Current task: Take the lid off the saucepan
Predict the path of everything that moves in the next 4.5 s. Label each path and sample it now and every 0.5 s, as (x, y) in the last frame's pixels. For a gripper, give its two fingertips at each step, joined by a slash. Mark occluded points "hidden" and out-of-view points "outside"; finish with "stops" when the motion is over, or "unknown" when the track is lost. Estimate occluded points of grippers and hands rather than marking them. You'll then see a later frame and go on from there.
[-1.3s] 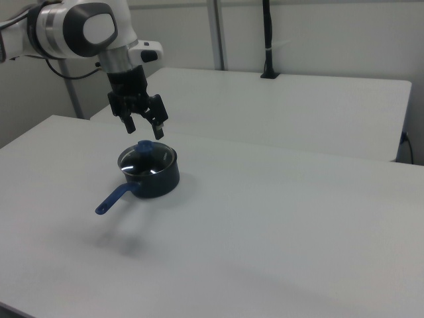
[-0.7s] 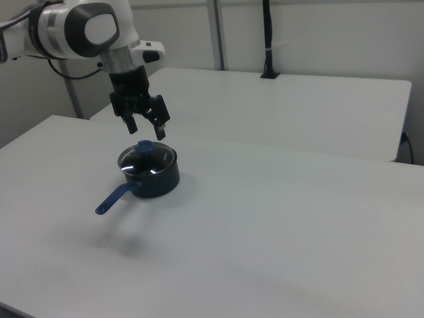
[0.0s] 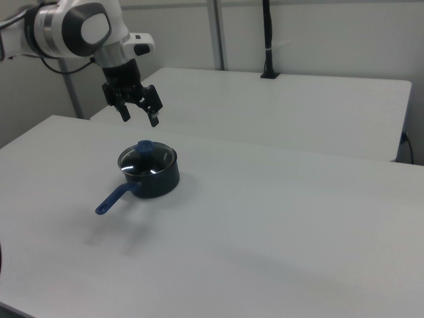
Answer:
glass lid with blue knob: (147, 158) (147, 158) (147, 158) (147, 158) (146, 157) (145, 155) (162, 167) (189, 187) (214, 205) (217, 211)
gripper: (156, 125)/(130, 120) (149, 132)/(123, 129) (155, 143)/(131, 138) (159, 150)/(137, 145) (156, 152)/(136, 147) (151, 151)/(137, 147) (158, 139)/(143, 136) (204, 164)/(187, 161) (224, 199)/(207, 196) (230, 193)/(203, 189)

